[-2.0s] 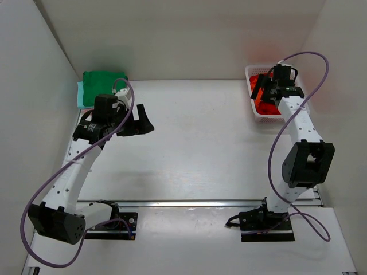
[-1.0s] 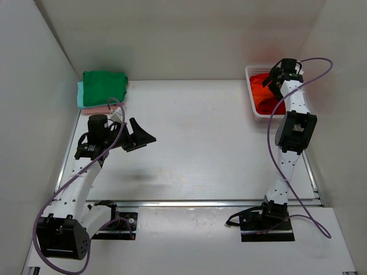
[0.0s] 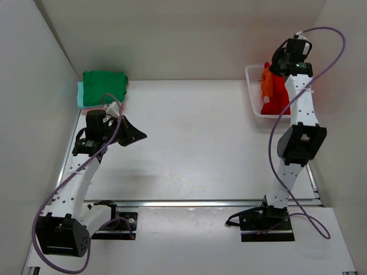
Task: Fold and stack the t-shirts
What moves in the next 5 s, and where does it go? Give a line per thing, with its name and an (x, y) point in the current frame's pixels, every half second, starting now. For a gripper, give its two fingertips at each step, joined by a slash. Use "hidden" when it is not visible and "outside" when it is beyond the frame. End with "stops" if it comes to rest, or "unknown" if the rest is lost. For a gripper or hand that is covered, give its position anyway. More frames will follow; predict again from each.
orange t-shirt: (269, 84) (253, 89) (208, 112) (171, 139) (161, 146) (160, 146) (159, 146) (158, 146) (156, 145) (160, 140) (228, 96)
robot's left gripper: (146, 135)/(146, 135) (129, 107)/(129, 107) (121, 114)/(122, 114) (129, 137)/(130, 137) (143, 170)/(145, 170) (149, 143)/(152, 142) (161, 133)/(165, 131) (165, 136)/(165, 136) (151, 122)/(151, 122) (140, 108)/(140, 108) (142, 41)/(142, 41)
robot's right gripper: (271, 68)/(272, 69) (260, 25)/(262, 25) (178, 63)/(180, 62) (171, 87)/(188, 89) (207, 125)/(212, 126) (186, 149)/(196, 148) (184, 149)/(195, 148) (188, 154)/(199, 153) (174, 146)/(186, 146) (184, 138)/(186, 138) (241, 63)/(243, 64)

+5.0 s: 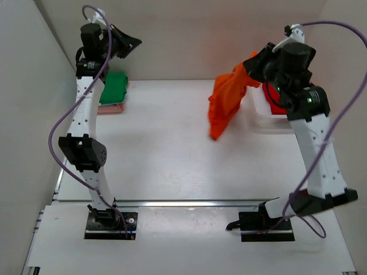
orange t-shirt: (229, 96) (224, 114) (183, 95) (225, 113) (209, 80) (176, 100) (188, 97) (200, 95) (198, 91) (192, 88) (184, 95)
robot's left gripper: (142, 41)/(142, 41) (165, 113)/(165, 113) (151, 100)/(152, 99) (150, 95)/(151, 94) (147, 100)/(148, 100) (141, 101)/(145, 99) (149, 150)/(153, 146) (168, 140)/(170, 133) (179, 121)/(179, 121) (154, 33)/(154, 33) (141, 60)/(141, 60)
robot's right gripper: (241, 63)/(243, 64) (193, 70)/(195, 70) (242, 17)/(244, 17) (220, 35)/(222, 34) (221, 2)/(224, 2) (186, 18)/(189, 18) (197, 19)/(199, 19) (205, 17)/(207, 17) (209, 16)/(212, 16) (236, 12)/(239, 12) (248, 51)/(250, 51)

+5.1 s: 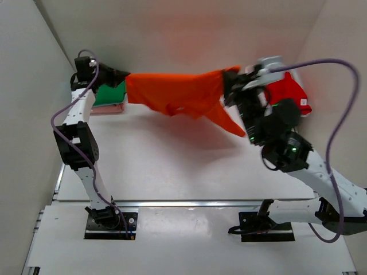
orange t-shirt: (182, 96) (147, 136) (150, 141) (152, 140) (166, 134) (185, 125) (185, 124) (184, 124) (183, 125) (179, 127) (175, 133)
robot's left gripper: (130, 73)/(130, 73) (125, 82)/(125, 82) (142, 153)/(142, 153) (139, 166)/(139, 166) (149, 139)/(149, 139) (156, 137)/(156, 137) (140, 158)/(145, 155) (157, 158)/(159, 155) (159, 146)/(160, 142) (127, 144)/(127, 144) (131, 154)/(137, 146)
robot's right gripper: (218, 71)/(221, 71) (168, 136)/(177, 130) (206, 129)/(220, 128) (214, 147)/(220, 147) (233, 156)/(235, 157) (239, 162)/(241, 162) (240, 158)/(242, 158) (240, 153)/(242, 153) (240, 150)/(242, 151) stops

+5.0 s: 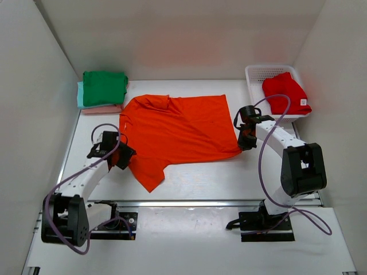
orange t-shirt: (175, 133) (175, 133) (176, 123) (175, 103) (172, 84) (171, 86) (172, 106) (176, 81) (189, 92) (186, 141) (185, 144)
robot's left gripper: (130, 162)/(135, 153) (134, 182)/(142, 173) (144, 169)/(144, 169) (133, 44)/(133, 44) (108, 42)/(108, 42) (71, 1)/(71, 1) (121, 46)/(121, 46) (107, 25)/(107, 25) (139, 107)/(139, 107) (144, 165)/(144, 165) (135, 154)/(135, 154)
robot's right gripper: (242, 149)/(244, 149) (240, 148)/(242, 149) (241, 147)/(243, 148) (235, 51)/(236, 51) (236, 72)/(238, 72) (298, 31)/(300, 31) (239, 58)/(241, 58) (246, 35)/(248, 35) (248, 109)/(249, 109) (246, 168)/(248, 169) (248, 172)/(249, 173)

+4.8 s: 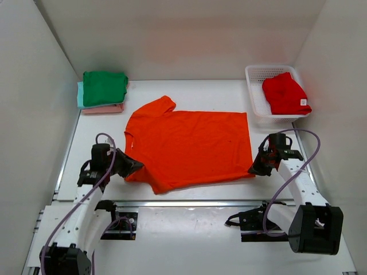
orange t-shirt: (186, 146) (185, 141) (185, 139) (185, 138) (185, 138) (185, 138) (185, 139) (187, 143) (189, 150) (188, 156) (188, 156)
robot's left gripper: (142, 164)/(142, 164) (133, 150)/(133, 150) (134, 145)/(134, 145) (137, 123)/(139, 120) (131, 160)/(144, 149) (131, 154)/(146, 146) (128, 163)/(145, 159) (128, 168)/(145, 166) (129, 179)/(147, 179) (119, 173)/(138, 170) (141, 123)/(141, 123)
robot's right gripper: (249, 171)/(251, 172) (248, 166)/(249, 167) (247, 158)/(249, 159) (247, 149)/(253, 153) (246, 146)/(253, 149) (238, 156)/(242, 157) (238, 161)/(245, 162) (241, 165)/(248, 166) (246, 170)/(252, 171) (248, 177)/(255, 177) (242, 146)/(249, 147)

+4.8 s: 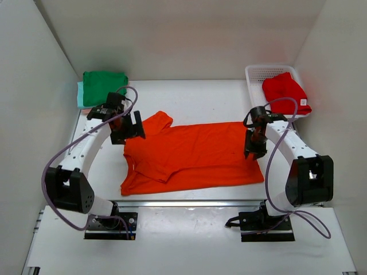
robot's left gripper: (126, 143)/(144, 137) (139, 115)/(144, 113) (135, 120)/(143, 118) (141, 121)/(146, 120) (145, 124)/(145, 124) (145, 124)/(145, 124) (145, 123)/(145, 123) (143, 121)/(143, 121) (137, 122)/(143, 120) (143, 127)/(143, 127) (143, 128)/(143, 128)
robot's right gripper: (247, 158)/(253, 159) (241, 135)/(247, 137) (242, 129)/(248, 130) (245, 126)/(251, 128) (244, 122)/(250, 124) (237, 118)/(245, 121) (237, 122)/(244, 124) (238, 121)/(239, 121) stops

